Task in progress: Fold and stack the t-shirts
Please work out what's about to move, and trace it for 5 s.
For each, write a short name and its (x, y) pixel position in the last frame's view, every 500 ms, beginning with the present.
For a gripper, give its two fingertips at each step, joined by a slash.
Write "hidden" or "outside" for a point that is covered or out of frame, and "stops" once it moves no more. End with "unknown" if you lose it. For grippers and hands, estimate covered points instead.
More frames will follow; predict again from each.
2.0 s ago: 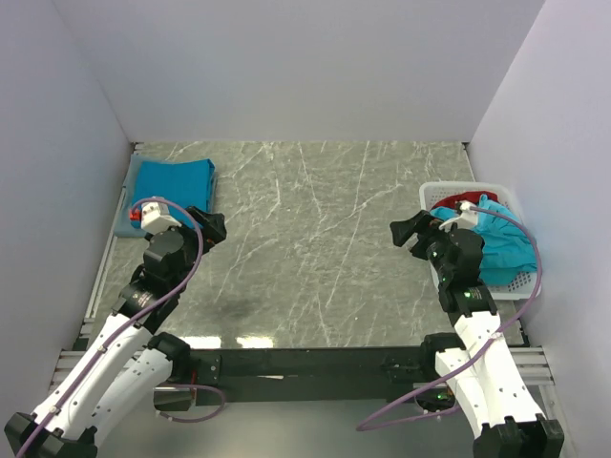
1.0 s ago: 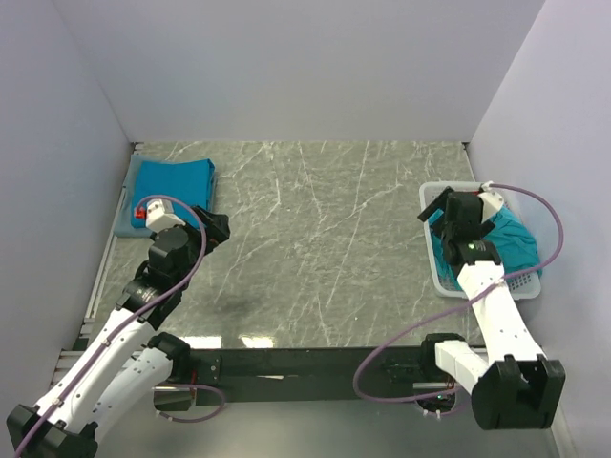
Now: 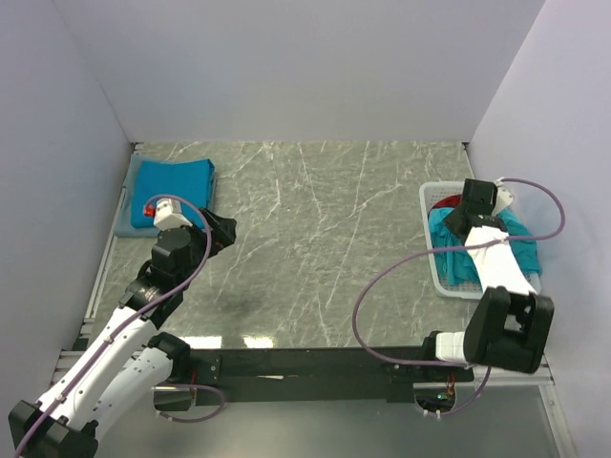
teal t-shirt: (484, 243) (468, 212) (391, 175) (283, 139) (275, 218) (294, 242) (294, 242) (294, 242) (294, 242) (289, 245) (284, 249)
robot's left gripper: (207, 234)/(233, 220) (212, 232)/(238, 220) (209, 235)/(236, 222) (202, 241)/(228, 226) (201, 249)/(224, 231) (215, 251)/(238, 233) (216, 242)/(228, 230) (222, 240)/(229, 234) (226, 230)/(226, 230) (207, 217)/(207, 217) (203, 226)/(203, 226)
robot's right gripper: (453, 225)/(453, 225) (484, 169)/(484, 169) (421, 100)/(421, 100) (301, 63)/(301, 63) (363, 209)/(385, 217) (371, 224)/(396, 231) (372, 226)/(397, 232) (374, 227)/(400, 233) (374, 228)/(400, 234) (346, 224)/(372, 224) (330, 211)/(354, 208)

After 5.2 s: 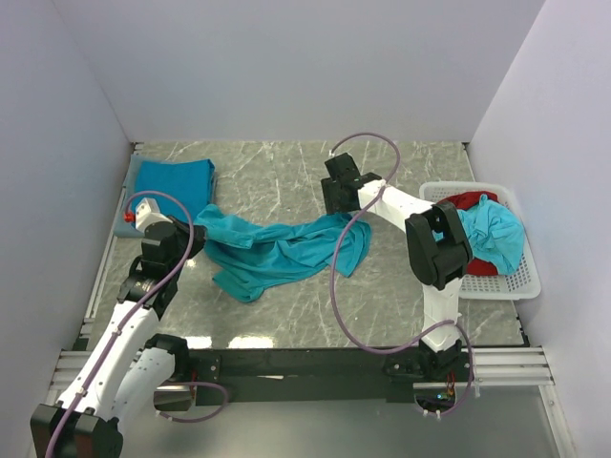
teal t-shirt: (282, 250) (283, 243) (281, 227) (279, 214) (293, 254) (302, 276) (307, 287) (312, 295) (307, 275) (304, 251) (304, 247)
robot's left gripper: (202, 227)/(202, 227) (200, 227)/(200, 227) (163, 176)/(163, 176) (81, 150)/(81, 150) (150, 94)/(150, 94) (207, 183)/(235, 171) (227, 204)/(252, 193) (250, 232)/(275, 222) (247, 212)/(270, 200) (248, 186)/(270, 174) (249, 182)/(271, 169)
robot's right gripper: (333, 211)/(351, 207) (349, 215)/(349, 215) (396, 155)/(396, 155) (499, 159)/(499, 159) (467, 152)/(467, 152) (380, 205)/(406, 206) (372, 211)/(397, 216) (367, 248)/(391, 254) (358, 226)/(381, 231) (357, 192)/(378, 196) (358, 179)/(378, 183)

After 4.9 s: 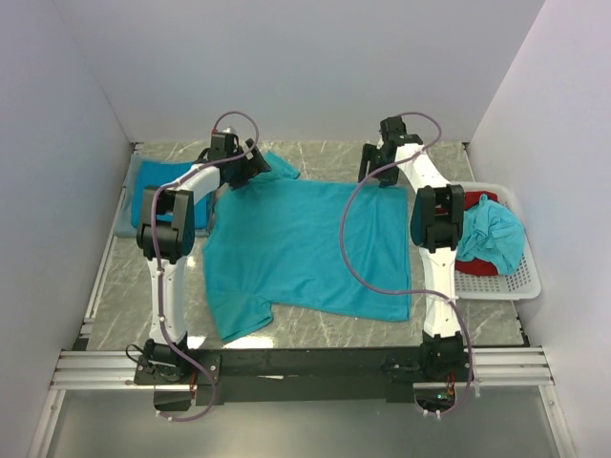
teal t-shirt: (304, 247) (304, 247) (305, 244) (309, 237) (310, 226) stops
robot's left gripper: (249, 183)/(271, 170) (250, 187)/(274, 175) (250, 212)/(274, 201) (252, 204)/(275, 192) (250, 190)/(273, 178) (239, 264)/(264, 248) (230, 321)/(247, 304) (245, 316)/(245, 316) (246, 312)/(246, 312) (244, 307)/(244, 307) (244, 303)/(244, 303)
robot's right gripper: (358, 181)/(378, 186) (362, 196)/(385, 200) (368, 236)/(391, 239) (369, 213)/(392, 217) (369, 190)/(393, 194) (375, 217)/(400, 224) (375, 225)/(399, 233) (386, 238)/(410, 249) (391, 269)/(413, 283) stops

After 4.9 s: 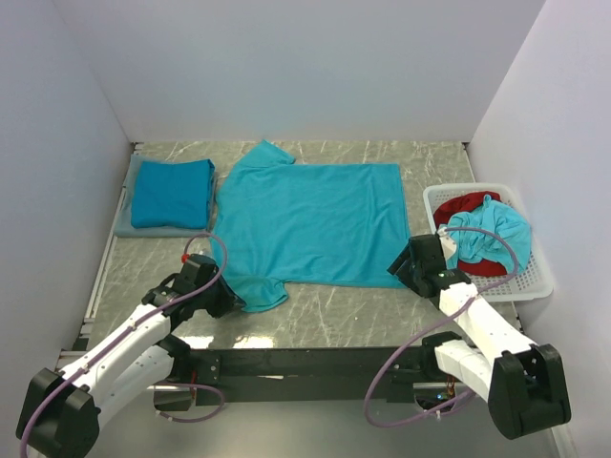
teal t-shirt: (310, 226) (310, 226) (310, 226) (310, 225) (310, 219) (309, 210) (309, 207) (309, 205) (309, 205) (309, 205) (309, 227)
robot's left gripper: (244, 303)/(244, 303) (243, 302)/(243, 302) (242, 302)/(242, 302) (243, 295)/(243, 295) (253, 261)/(253, 261) (245, 225)/(245, 225) (247, 207)/(247, 207) (245, 197)/(251, 193) (237, 187)/(258, 170) (249, 222)/(268, 205) (246, 252)/(265, 234)
robot's right gripper: (392, 268)/(410, 282) (389, 276)/(406, 289) (391, 275)/(402, 283) (398, 280)/(398, 280) (394, 251)/(394, 251) (391, 230)/(391, 230) (395, 225)/(395, 225) (395, 219)/(397, 220) (382, 199)/(403, 210) (359, 226)/(380, 233) (359, 247)/(380, 255)

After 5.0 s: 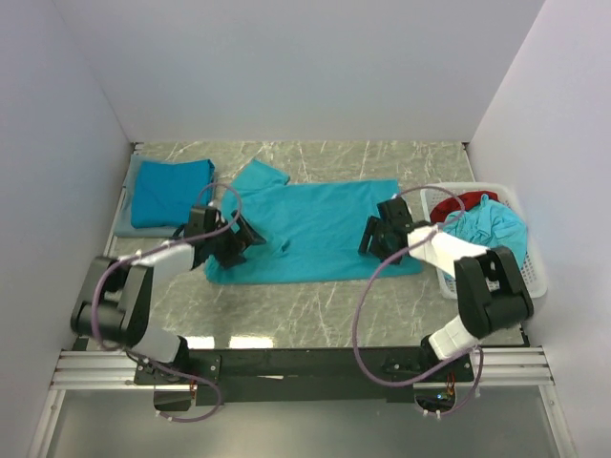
teal t-shirt: (309, 229) (305, 260) stops
robot's left gripper: (245, 259)/(265, 241) (227, 299)/(247, 278) (224, 229)/(246, 208) (233, 172)/(259, 158) (238, 185)/(258, 177) (247, 189)/(252, 187) (249, 192)/(249, 192) (250, 184)/(250, 184) (249, 190)/(249, 190) stops
robot's right gripper: (360, 253)/(381, 260) (359, 286)/(381, 295) (360, 236)/(385, 244) (363, 238)/(389, 246) (367, 241)/(393, 248) (369, 241)/(394, 249) (373, 232)/(399, 240) (372, 192)/(395, 201) (374, 199)/(395, 204) (380, 206)/(395, 209) (382, 212)/(384, 212)

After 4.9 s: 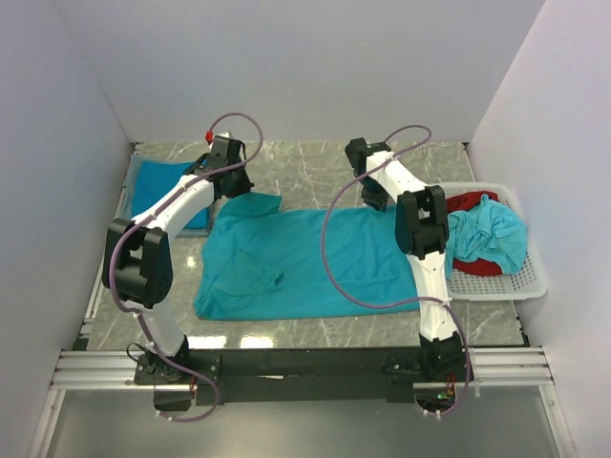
teal t-shirt: (305, 260) (305, 260) (307, 263) (307, 271) (307, 276) (307, 279) (307, 280) (308, 279) (315, 270) (325, 253) (330, 240)
robot's left gripper: (248, 189)/(248, 189) (248, 192)/(248, 192) (243, 204)/(243, 204) (237, 226)/(237, 226) (225, 250)/(225, 250) (223, 273)/(223, 273) (211, 294)/(231, 270) (238, 273)/(260, 254) (262, 239)/(283, 222) (312, 185)/(329, 170) (338, 180)/(353, 168)
robot's right gripper: (381, 210)/(386, 211) (383, 213)/(383, 213) (389, 210)/(389, 210) (393, 223)/(393, 223) (393, 241)/(393, 241) (395, 257)/(396, 257) (378, 245)/(402, 254) (353, 245)/(377, 251) (350, 268)/(372, 274) (318, 322)/(340, 320) (304, 304)/(328, 300)

